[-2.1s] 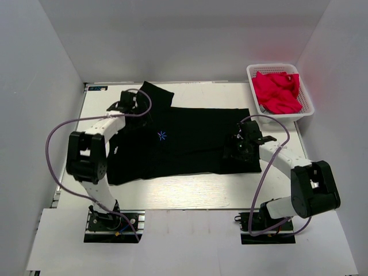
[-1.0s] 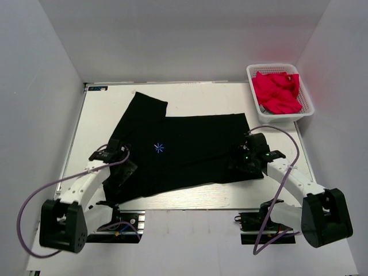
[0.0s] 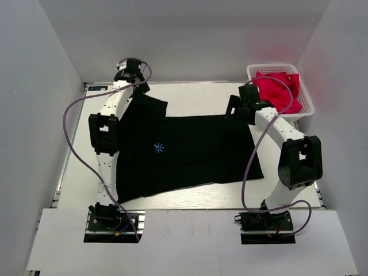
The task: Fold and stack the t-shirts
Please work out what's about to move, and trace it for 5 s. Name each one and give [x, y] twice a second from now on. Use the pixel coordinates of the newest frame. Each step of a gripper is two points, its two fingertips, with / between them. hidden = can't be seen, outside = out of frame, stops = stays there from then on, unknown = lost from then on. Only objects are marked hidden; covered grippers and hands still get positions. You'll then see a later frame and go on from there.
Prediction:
robot's left gripper: [128, 100]/[143, 92] [128, 100]/[144, 94] [138, 142]/[155, 136] [137, 163]/[153, 156] [128, 160]/[144, 153] [122, 137]/[138, 129] [127, 96]/[142, 89] [129, 100]/[144, 95] [132, 97]/[141, 94] [138, 95]/[138, 95] [137, 99]/[137, 99]
robot's right gripper: [227, 118]/[244, 122] [224, 120]/[241, 123] [219, 138]/[234, 141] [219, 138]/[235, 140] [220, 138]/[236, 141] [222, 135]/[238, 137] [227, 125]/[244, 128] [228, 129]/[245, 131] [228, 133]/[245, 136] [227, 111]/[243, 116] [227, 109]/[241, 115]

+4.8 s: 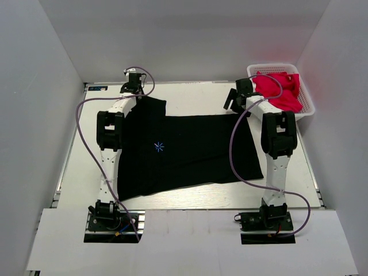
black t-shirt: [174, 150] [174, 150] [174, 150] [175, 151] [178, 158] [180, 160] [182, 161] [181, 162] [181, 162] [185, 143] [185, 143]
robot's left gripper: [138, 96]/[138, 96] [137, 103]/[137, 103] [137, 104]/[137, 104] [132, 116]/[132, 116] [131, 140]/[131, 140] [124, 145]/[124, 145] [123, 167]/[124, 166] [118, 166]/[132, 151] [128, 161]/[142, 149] [142, 108]/[154, 98] [188, 92]/[195, 83]
robot's right gripper: [228, 109]/[242, 114] [230, 112]/[240, 116] [236, 116]/[236, 116] [237, 119]/[237, 119] [239, 122]/[239, 122] [242, 119]/[242, 119] [244, 123]/[244, 123] [244, 129]/[256, 133] [225, 134]/[240, 138] [215, 159]/[231, 160] [186, 205]/[194, 193]

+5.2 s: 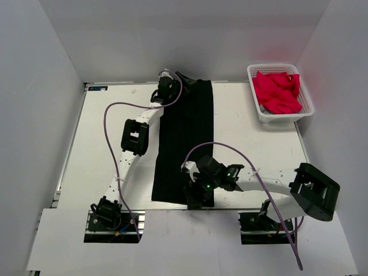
black t-shirt: [185, 143] [184, 144] [184, 144] [184, 144] [184, 144] [184, 144] [184, 144] [184, 144] [184, 137] [185, 125] [185, 119]
robot's left gripper: [188, 91]/[194, 82] [181, 75]/[194, 68] [154, 170]/[169, 163] [143, 206]/[157, 200] [147, 208]/[153, 206] [158, 203]/[162, 202] [141, 200]/[157, 194] [158, 199]/[158, 199] [165, 182]/[165, 182] [167, 141]/[167, 141] [165, 117]/[165, 117]
robot's right gripper: [187, 208]/[195, 195] [188, 189]/[199, 178] [202, 196]/[216, 191] [205, 206]/[220, 203] [205, 207]/[216, 205] [204, 205]/[209, 204] [204, 205]/[209, 204] [208, 205]/[209, 204] [205, 187]/[205, 187] [205, 144]/[205, 144] [208, 122]/[208, 122]

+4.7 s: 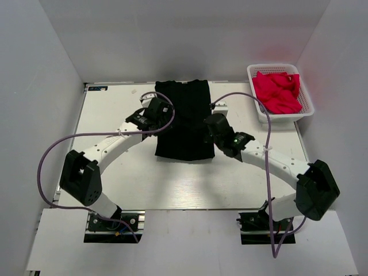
black t-shirt: [185, 121] [184, 117] [184, 116] [184, 116] [184, 116] [184, 123] [186, 141] [185, 142] [184, 138] [183, 131] [182, 126]
robot's left gripper: [166, 128]/[166, 128] [164, 112]/[164, 112] [155, 109]/[170, 103] [151, 127]/[167, 121] [157, 144]/[165, 141] [163, 150]/[163, 150] [169, 160]/[169, 160] [164, 153]/[164, 153] [159, 126]/[159, 126] [162, 111]/[162, 111] [149, 100]/[164, 91]
robot's right gripper: [207, 131]/[207, 131] [207, 117]/[207, 117] [198, 108]/[213, 108] [202, 128]/[217, 127] [203, 147]/[216, 148] [210, 152]/[210, 152] [218, 154]/[218, 154] [213, 141]/[213, 141] [212, 122]/[212, 122] [212, 113]/[212, 113] [208, 99]/[220, 103]

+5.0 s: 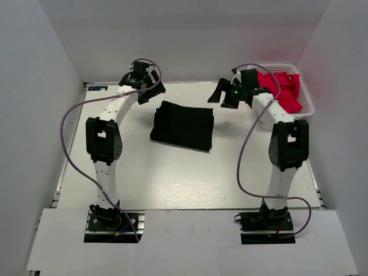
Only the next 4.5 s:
black t-shirt: [182, 126] [182, 126] [178, 124] [177, 124] [176, 124] [158, 120] [123, 109] [110, 106] stops
robot's left gripper: [149, 100]/[164, 92] [169, 124]/[183, 118] [161, 122]/[176, 116] [143, 111]/[160, 107] [145, 123]/[156, 121] [131, 116]/[131, 116] [95, 107]/[95, 107] [82, 101]/[87, 101] [72, 84]/[90, 80] [138, 134]/[155, 131]
robot's right gripper: [208, 101]/[220, 105] [198, 126]/[209, 129] [197, 126]/[208, 128] [200, 115]/[212, 115] [208, 127]/[222, 126] [216, 129]/[232, 129] [214, 124]/[229, 124] [210, 121]/[225, 121] [212, 119]/[228, 118] [218, 142]/[233, 142]

